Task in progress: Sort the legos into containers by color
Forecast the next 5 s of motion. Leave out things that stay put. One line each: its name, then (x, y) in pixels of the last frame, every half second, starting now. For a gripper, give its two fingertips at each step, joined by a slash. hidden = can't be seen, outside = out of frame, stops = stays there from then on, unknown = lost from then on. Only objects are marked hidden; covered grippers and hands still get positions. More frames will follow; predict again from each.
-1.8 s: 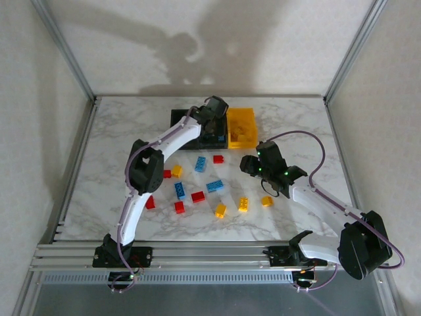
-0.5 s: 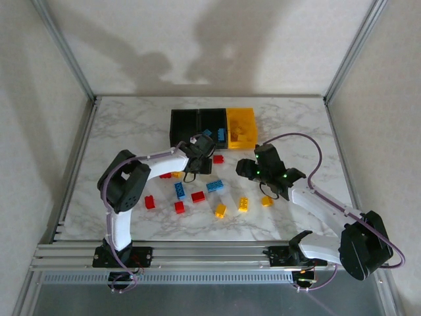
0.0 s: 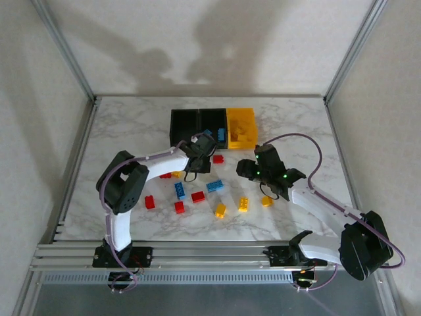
long blue lego brick: (180, 190) (180, 190) (180, 190) (180, 190) (180, 190) (180, 190) (180, 190) (180, 190) (181, 187) (187, 175) hidden
robot's left gripper: (198, 166)/(204, 166) (212, 135)/(218, 135) (214, 134)/(219, 134) (212, 133)/(219, 133) (211, 132)/(222, 132) (201, 142)/(213, 142) (175, 174)/(189, 173) (170, 186)/(184, 184) (177, 187)/(183, 186) (185, 171)/(191, 171) (194, 155)/(201, 155)
robot's right gripper: (240, 167)/(251, 170) (240, 165)/(251, 168) (241, 166)/(252, 169) (241, 166)/(252, 169) (241, 166)/(252, 169) (243, 164)/(254, 167) (236, 165)/(247, 168) (228, 169)/(240, 171) stops

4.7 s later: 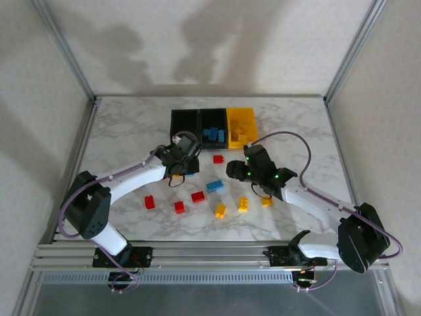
long blue lego brick: (189, 169) hidden hidden (213, 130) stops
robot's left gripper: (187, 165)/(194, 164) (199, 148)/(205, 148) (211, 126)/(218, 126) (213, 125)/(219, 125) (209, 123)/(220, 122) (202, 132)/(217, 133) (203, 169)/(218, 177) (207, 182)/(220, 192) (211, 184)/(217, 188) (211, 182)/(217, 186) (210, 180)/(218, 185)
robot's right gripper: (229, 168)/(240, 170) (230, 166)/(241, 168) (235, 168)/(246, 171) (239, 170)/(250, 173) (239, 171)/(250, 174) (239, 167)/(250, 170) (248, 165)/(260, 170) (248, 171)/(260, 176) stops

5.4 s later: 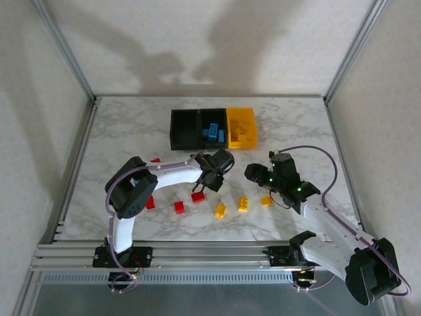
yellow lego brick: hidden (176, 171) (176, 171) (176, 171) (176, 171) (176, 171) (177, 171) (179, 172) (184, 168) (198, 149) (224, 133)
robot's left gripper: (211, 180)/(216, 183) (211, 152)/(217, 154) (216, 125)/(222, 126) (213, 128)/(223, 129) (203, 125)/(216, 125) (171, 156)/(187, 156) (169, 165)/(184, 166) (175, 167)/(183, 168) (182, 165)/(188, 166) (191, 145)/(197, 144) (224, 124)/(230, 124)
robot's right gripper: (247, 170)/(259, 175) (247, 168)/(258, 173) (245, 168)/(256, 173) (245, 169)/(256, 174) (245, 165)/(256, 170) (240, 168)/(251, 172) (239, 168)/(250, 172) (239, 169)/(250, 173) (240, 167)/(251, 171) (244, 164)/(255, 169) (254, 165)/(265, 170)

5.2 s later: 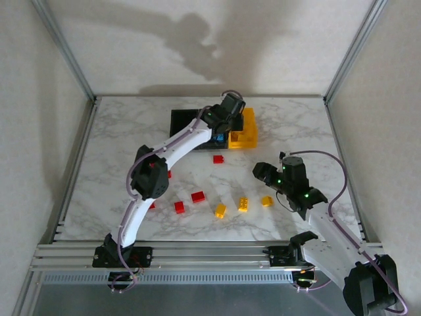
robot's left gripper: (234, 121)/(240, 122) (235, 124)/(246, 124) (234, 123)/(247, 124) (209, 148)/(224, 151) (199, 167)/(213, 168) (200, 168)/(214, 169) (199, 169)/(214, 170) (195, 168)/(209, 167) (182, 168)/(196, 166) (179, 169)/(193, 166) (174, 172)/(189, 168)
robot's right gripper: (256, 168)/(266, 173) (259, 167)/(270, 173) (260, 167)/(270, 173) (266, 167)/(278, 175) (268, 182)/(282, 195) (262, 195)/(274, 209) (266, 199)/(273, 207) (259, 171)/(265, 175) (240, 130)/(246, 134) (236, 123)/(246, 129) (238, 123)/(250, 128)

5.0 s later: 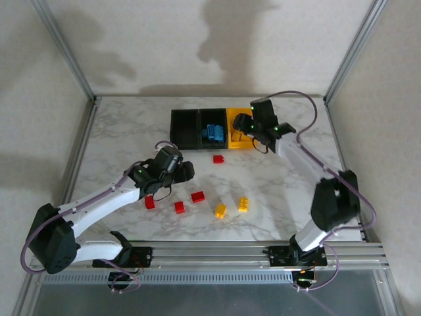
red lego brick: (179, 207) (179, 207) (180, 207) hidden hidden hidden (187, 134) stops
robot's left gripper: (174, 172)/(189, 169) (168, 192)/(186, 189) (176, 205)/(187, 204) (180, 189)/(185, 188) (176, 139)/(182, 137) (184, 128)/(189, 127) (181, 130)/(192, 128) (161, 134)/(177, 131) (143, 164)/(162, 158) (147, 168)/(162, 163) (151, 161)/(159, 158)
robot's right gripper: (238, 123)/(249, 128) (237, 162)/(250, 165) (236, 163)/(248, 166) (236, 163)/(249, 166) (232, 163)/(245, 166) (232, 165)/(244, 168) (232, 164)/(244, 168) (227, 162)/(240, 163) (222, 161)/(235, 163) stops

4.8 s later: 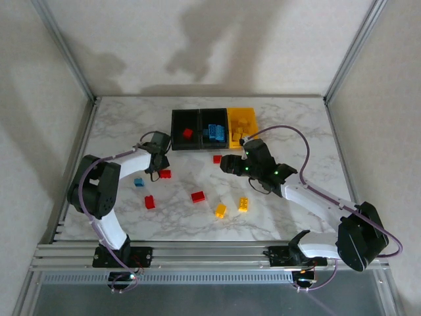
red lego brick: (164, 174) (164, 174) (164, 174) (164, 174) (164, 174) (164, 174) (164, 174) hidden hidden hidden (187, 133)
robot's left gripper: (151, 166)/(159, 163) (160, 141)/(168, 138) (183, 130)/(191, 128) (182, 138)/(193, 136) (180, 131)/(193, 129) (160, 155)/(177, 154) (155, 171)/(174, 170) (161, 175)/(172, 175) (167, 159)/(176, 159) (182, 132)/(191, 132) (183, 125)/(192, 124)
robot's right gripper: (223, 162)/(236, 163) (221, 162)/(234, 163) (223, 163)/(236, 164) (225, 164)/(237, 165) (224, 164)/(237, 165) (215, 158)/(229, 158) (211, 166)/(224, 164) stops

